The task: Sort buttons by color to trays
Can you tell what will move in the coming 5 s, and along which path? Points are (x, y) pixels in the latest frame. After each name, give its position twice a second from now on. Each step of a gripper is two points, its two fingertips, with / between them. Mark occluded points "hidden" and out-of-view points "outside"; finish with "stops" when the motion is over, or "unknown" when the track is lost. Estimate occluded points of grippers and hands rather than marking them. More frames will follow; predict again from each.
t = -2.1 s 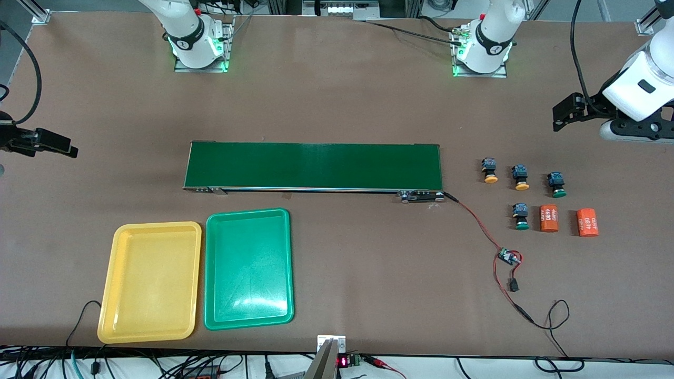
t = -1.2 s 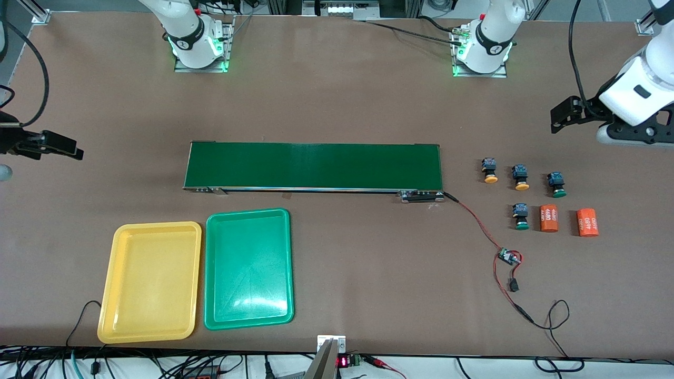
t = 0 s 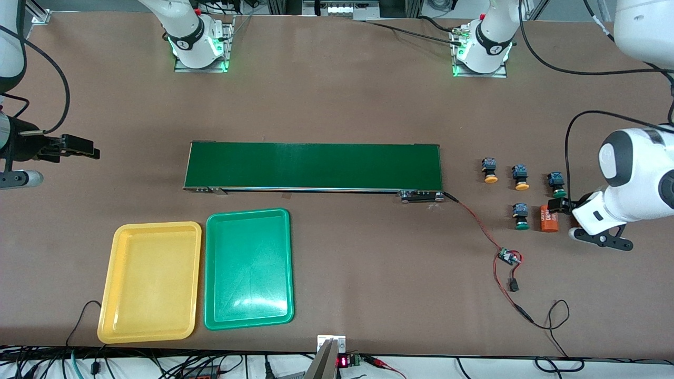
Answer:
orange cylinder: (549, 218) (549, 218) (549, 218) (550, 221) (530, 220) hidden (431, 189) (405, 180) hidden hidden hidden
robot's left gripper: (551, 209)/(584, 217) (542, 216)/(573, 224) (539, 217)/(561, 223) (543, 219)/(559, 223) (534, 217)/(550, 224) (472, 196)/(485, 207) (436, 181)/(443, 197) (403, 168)/(405, 184) (397, 167)/(397, 183) (391, 164)/(391, 179) (391, 162)/(391, 181)
robot's right gripper: (61, 158)/(98, 155) (59, 158)/(95, 155) (59, 158)/(96, 154) (61, 156)/(97, 152) (64, 153)/(100, 149) (65, 153)/(101, 149) (79, 148)/(113, 146) (109, 137)/(142, 136) (129, 137)/(162, 137) stops

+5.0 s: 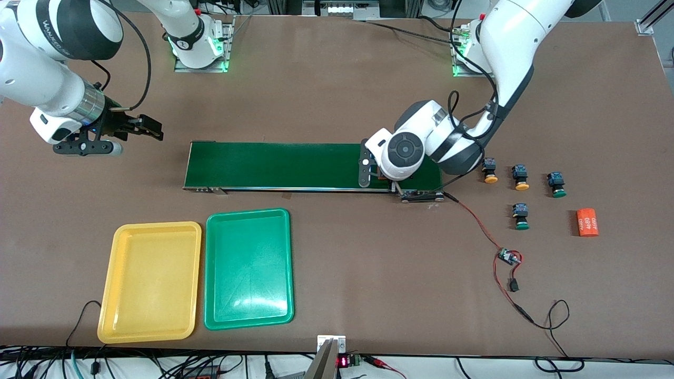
orange cylinder: hidden (384, 166) (378, 167) (371, 167) (365, 165) (359, 164) (352, 164) (345, 164) (339, 163) (333, 163) (326, 163)
green push button: (520, 216) (520, 216) (520, 216) (520, 216) (520, 216) (520, 216) (520, 215) (520, 212) (515, 208) (453, 183) hidden
robot's left gripper: (391, 162)/(391, 181) (402, 157)/(401, 186) (457, 170)/(479, 196) (512, 191)/(542, 204) (508, 206)/(538, 209) (518, 215)/(546, 219) (506, 209)/(531, 213) (513, 209)/(524, 211) (509, 201)/(522, 205) (448, 181)/(461, 184) (407, 170)/(420, 172)
robot's right gripper: (127, 138)/(160, 138) (127, 138)/(160, 138) (126, 138)/(159, 138) (122, 138)/(155, 137) (120, 138)/(153, 137) (112, 141)/(145, 139) (112, 141)/(146, 140) (113, 140)/(146, 138) (107, 136)/(140, 135) stops

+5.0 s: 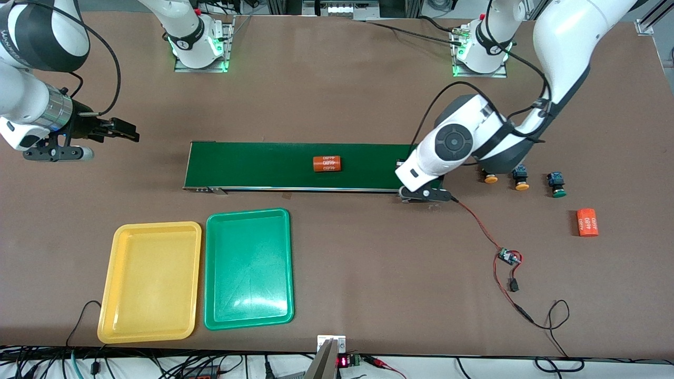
orange cylinder: (326, 163) (320, 163) (315, 163) (309, 163) (302, 163) (296, 163) (289, 163) (282, 162) (276, 162) (270, 162) (263, 162)
green push button: hidden hidden (386, 165) (384, 165) (378, 165) (371, 165) (365, 165) (358, 165) (352, 165) (346, 165) (339, 165)
green push button: (556, 184) (556, 184) (556, 184) (556, 184) (556, 184) (556, 184) (556, 184) (556, 184) (559, 185) (562, 185) (541, 183)
robot's left gripper: (408, 171)/(420, 172) (388, 160)/(400, 160) (383, 158)/(397, 158) (387, 165)/(416, 163) (437, 176)/(472, 174) (510, 192)/(545, 193) (557, 190)/(591, 193) (548, 184)/(577, 187) (541, 179)/(564, 182) (550, 181)/(562, 182) (544, 177)/(557, 180)
robot's right gripper: (104, 139)/(136, 139) (104, 140)/(136, 139) (104, 140)/(136, 139) (102, 141)/(135, 141) (105, 143)/(137, 142) (111, 145)/(144, 143) (121, 145)/(154, 142) (150, 144)/(182, 145) (196, 143)/(227, 148) (242, 144)/(270, 151) (254, 146)/(283, 152)

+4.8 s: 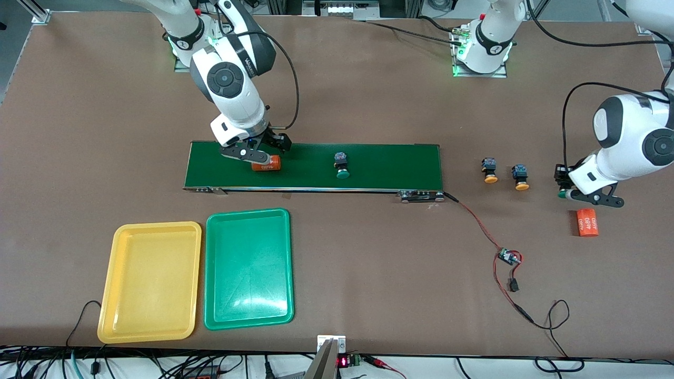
orange cylinder: (265, 162) (259, 162) (252, 162) (246, 162) (239, 162) (232, 162) (226, 162) (220, 162) (214, 162) (209, 162) hidden
green push button: (341, 165) (334, 165) (328, 165) (321, 165) (315, 165) (309, 165) (303, 165) (293, 171) (281, 182) (257, 204) (230, 236)
green push button: (563, 184) (493, 181) (432, 166) (408, 164) (398, 165) (391, 165) (385, 165) (379, 165) (373, 165) (367, 165) (361, 165)
robot's left gripper: (557, 178)/(570, 181) (487, 175)/(500, 177) (425, 161)/(437, 162) (395, 160)/(407, 161) (392, 160)/(415, 161) (433, 170)/(462, 167) (522, 196)/(554, 191) (567, 213)/(601, 216) (579, 220)/(612, 225) (570, 218)/(598, 221) (577, 221)/(593, 223)
robot's right gripper: (253, 145)/(281, 152) (258, 147)/(287, 152) (267, 151)/(295, 155) (268, 152)/(297, 156) (273, 154)/(302, 157) (280, 155)/(308, 157) (281, 156)/(308, 157) (286, 159)/(302, 159) (285, 164)/(298, 164) (248, 198)/(261, 199) (226, 228)/(239, 229)

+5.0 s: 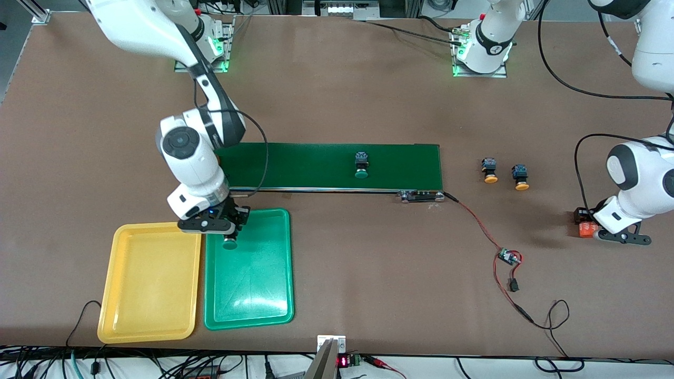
green push button: (361, 165) (355, 165) (349, 165) (344, 165) (338, 165) (331, 165) (326, 165) (320, 165) (314, 165) (309, 165) (303, 165)
orange cylinder: (588, 224) (557, 214) (507, 197) (457, 179) (427, 170) (416, 167) (410, 166) (403, 166) (397, 165) (392, 165) (387, 165)
robot's left gripper: (577, 221)/(593, 223) (549, 207)/(566, 213) (489, 191)/(501, 203) (447, 171)/(452, 187) (420, 162)/(421, 177) (413, 160)/(414, 175) (414, 155)/(414, 179) (427, 153)/(430, 182) (456, 154)/(470, 184) (486, 167)/(516, 186) (532, 179)/(567, 183)
robot's right gripper: (225, 228)/(239, 229) (232, 236)/(244, 236) (225, 238)/(247, 238) (215, 229)/(245, 229) (220, 193)/(251, 193) (260, 160)/(289, 162) (268, 155)/(297, 157) stops

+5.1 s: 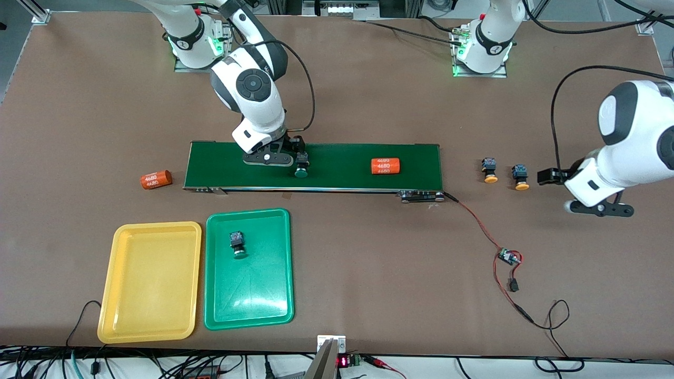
green push button: (301, 165) (295, 165) (289, 165) (284, 165) (280, 166) (265, 181) (238, 215) (239, 244) (251, 249) (260, 251) (261, 251)
orange cylinder: (385, 165) (379, 165) (373, 165) (367, 165) (361, 165) (355, 165) (350, 165) (344, 165) (338, 165) (333, 165) (326, 164)
yellow push button: (520, 177) (520, 177) (520, 177) (520, 177) (522, 179) (509, 179) (477, 178) (423, 169) (398, 166) (393, 166) (387, 166)
robot's left gripper: (541, 182)/(576, 184) (516, 187)/(547, 186) (516, 181)/(545, 180) (511, 172)/(536, 173) (514, 173)/(525, 173) (521, 177)/(533, 177) (471, 172)/(484, 173) (408, 161)/(420, 163) (392, 160)/(404, 160) (391, 160)/(418, 160) (447, 166)/(477, 161)
robot's right gripper: (265, 154)/(294, 156) (266, 153)/(294, 155) (269, 152)/(296, 155) (272, 153)/(296, 155) (278, 155)/(290, 156) (273, 160)/(286, 161) (235, 203)/(249, 202) (238, 237)/(251, 235) (246, 240)/(259, 238) (242, 240)/(267, 236) (235, 242)/(264, 237)

